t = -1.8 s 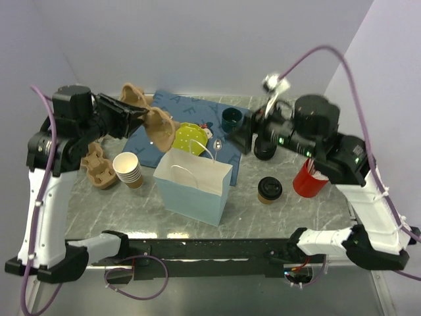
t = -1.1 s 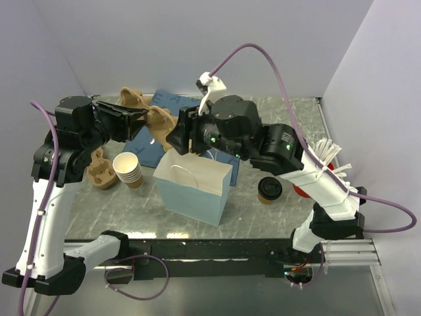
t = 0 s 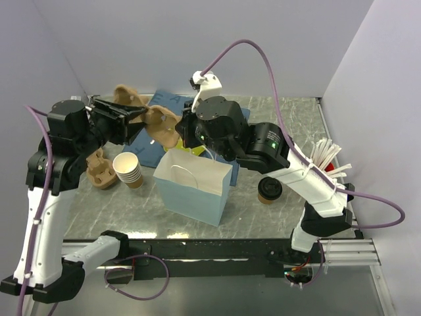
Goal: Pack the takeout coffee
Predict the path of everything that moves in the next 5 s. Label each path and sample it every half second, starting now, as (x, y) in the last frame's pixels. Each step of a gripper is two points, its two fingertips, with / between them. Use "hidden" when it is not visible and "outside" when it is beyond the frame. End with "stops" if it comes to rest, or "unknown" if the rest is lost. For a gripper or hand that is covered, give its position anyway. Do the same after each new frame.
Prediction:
brown cardboard cup carrier: (149, 117) (170, 131) (190, 146) (198, 152) (197, 151) (199, 146) (197, 149) (189, 153) (186, 161) (189, 169) (191, 175)
robot's left gripper: (144, 123)/(145, 109) (149, 128)/(152, 110) (145, 153)/(155, 141) (147, 160)/(156, 152) (149, 167)/(158, 159) (149, 167)/(158, 160) (150, 167)/(158, 160) (149, 169)/(158, 162) (148, 170)/(157, 163) (147, 175)/(155, 168) (135, 169)/(147, 160)
robot's right gripper: (177, 126)/(177, 126) (217, 108)/(217, 108) (242, 152)/(242, 152) (239, 161)/(239, 161) (232, 156)/(232, 156) (234, 151)/(234, 151) (230, 155)/(230, 155) (223, 158)/(223, 158) (220, 166)/(220, 166) (223, 171)/(223, 171) (223, 175)/(223, 175)

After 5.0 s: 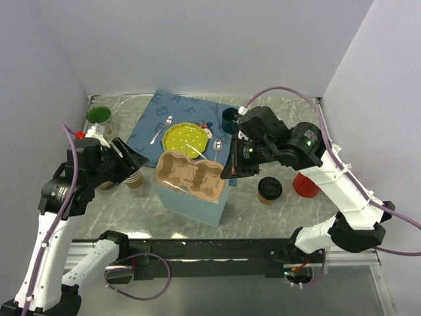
robot's left gripper: (136, 169)/(147, 159) (144, 173)/(155, 165) (146, 173)/(156, 167) (146, 170)/(155, 164) (146, 166)/(154, 160) (150, 163)/(157, 159) (156, 161)/(157, 160) stops

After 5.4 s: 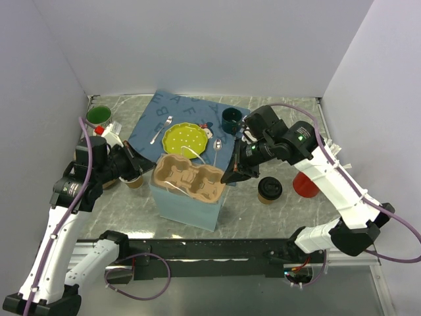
brown cardboard cup carrier: (189, 178) (188, 178) (186, 178) (189, 180) (188, 181) (192, 186) (193, 199) (193, 199) (192, 198) (192, 199) (194, 196)
robot's left gripper: (155, 164)/(155, 164) (155, 165)/(155, 165) (151, 162)/(151, 162) (151, 163)/(152, 162) (146, 164)/(152, 161) (145, 166)/(154, 162) (147, 169)/(156, 164) (148, 170)/(156, 166) (150, 175)/(156, 172) (154, 177)/(160, 173) (152, 182)/(163, 174)
robot's right gripper: (223, 181)/(223, 181) (220, 178)/(220, 178) (218, 182)/(218, 182) (222, 181)/(222, 181) (219, 179)/(220, 180) (216, 174)/(221, 176) (221, 173)/(227, 175) (214, 180)/(222, 181) (215, 180)/(218, 180) (219, 182)/(229, 182) (223, 168)/(223, 168)

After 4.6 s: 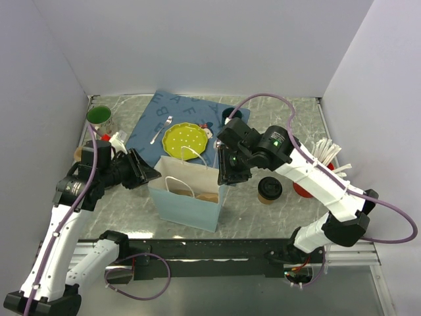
brown cardboard cup carrier: (193, 199) (194, 194) (195, 193) (196, 190) (196, 182) (196, 191) (200, 198) (201, 188) (202, 199) (205, 197) (205, 195)
light blue paper bag: (188, 193) (190, 188) (190, 187) (191, 185) (191, 176) (194, 183) (198, 190) (201, 182) (201, 196) (202, 193) (203, 192)
robot's left gripper: (155, 177)/(160, 174) (147, 177)/(160, 169) (144, 177)/(157, 170) (156, 175)/(159, 174) (157, 162)/(157, 162) (160, 182)/(160, 182) (163, 165)/(163, 165) (166, 161)/(166, 161) (164, 191)/(174, 186) (158, 185)/(171, 181) (166, 187)/(175, 185)
robot's right gripper: (220, 182)/(227, 182) (228, 172)/(228, 172) (224, 166)/(231, 165) (221, 168)/(225, 167) (219, 156)/(219, 156) (232, 183)/(232, 183) (229, 155)/(229, 155) (238, 166)/(238, 166) (241, 187)/(241, 187) (237, 178)/(237, 178) (238, 184)/(238, 184)

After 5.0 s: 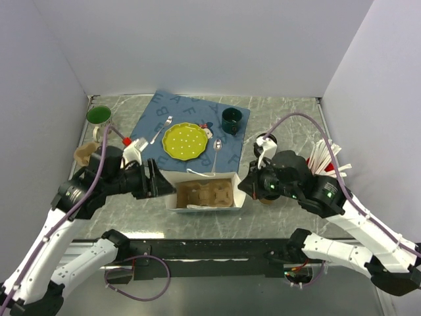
brown cardboard cup carrier: (205, 195) (206, 207) (206, 207) (210, 208) (213, 207) (213, 205) (216, 193) (247, 187) (269, 182) (263, 183) (257, 186)
light blue paper bag: (203, 192) (212, 215) (212, 212) (211, 198) (210, 197) (211, 196) (212, 186) (238, 182) (255, 180) (244, 186) (240, 186)
brown coffee cup with black lid: (269, 190) (269, 190) (269, 190) (269, 190) (269, 190) (269, 190) (269, 190) (278, 192) (286, 194) stops
robot's left gripper: (165, 191)/(176, 190) (155, 201)/(167, 200) (153, 190)/(169, 186) (147, 178)/(165, 172) (153, 173)/(171, 168) (177, 174)/(184, 174) (182, 165)/(182, 165) (181, 145)/(181, 145) (176, 182)/(191, 178) (174, 185)/(190, 178) (176, 195)/(192, 186)
robot's right gripper: (239, 185)/(239, 185) (245, 203)/(245, 203) (242, 195)/(242, 195) (243, 189)/(245, 188) (243, 172)/(255, 171) (243, 184)/(252, 184) (247, 172)/(247, 172) (248, 149)/(248, 149) (246, 163)/(246, 163) (244, 164)/(244, 164) (243, 163)/(243, 163)

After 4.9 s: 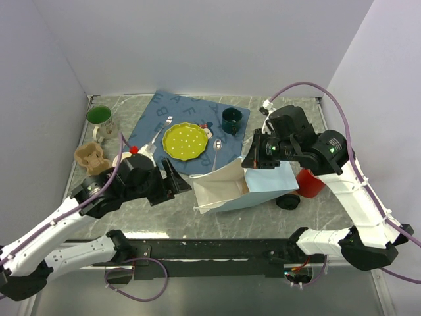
brown cardboard cup carrier: (260, 186) (245, 189) (230, 193) (219, 198) (213, 200) (211, 200) (208, 202) (201, 205) stops
light blue paper bag: (242, 186) (234, 188) (224, 190) (215, 191) (210, 192) (207, 192) (203, 193) (196, 197) stops
brown coffee cup with black lid: (287, 194) (287, 194) (287, 194) (287, 194) (287, 194) (287, 194) (287, 194) (287, 194) (287, 194) (284, 185) (282, 176)
robot's left gripper: (174, 195)/(190, 187) (183, 196)/(200, 188) (188, 169)/(188, 169) (177, 179)/(186, 175) (168, 182)/(186, 176) (163, 187)/(178, 183) (169, 185)/(169, 185) (153, 190)/(177, 182) (144, 159)/(168, 153) (145, 147)/(171, 145) (137, 149)/(163, 147)
robot's right gripper: (243, 164)/(243, 164) (242, 163)/(242, 163) (247, 163)/(247, 163) (245, 168)/(245, 168) (242, 166)/(248, 167) (267, 160)/(277, 162) (280, 178)/(292, 186) (286, 190)/(297, 199) (287, 191)/(296, 200) (293, 196)/(293, 196) (298, 189)/(298, 190)

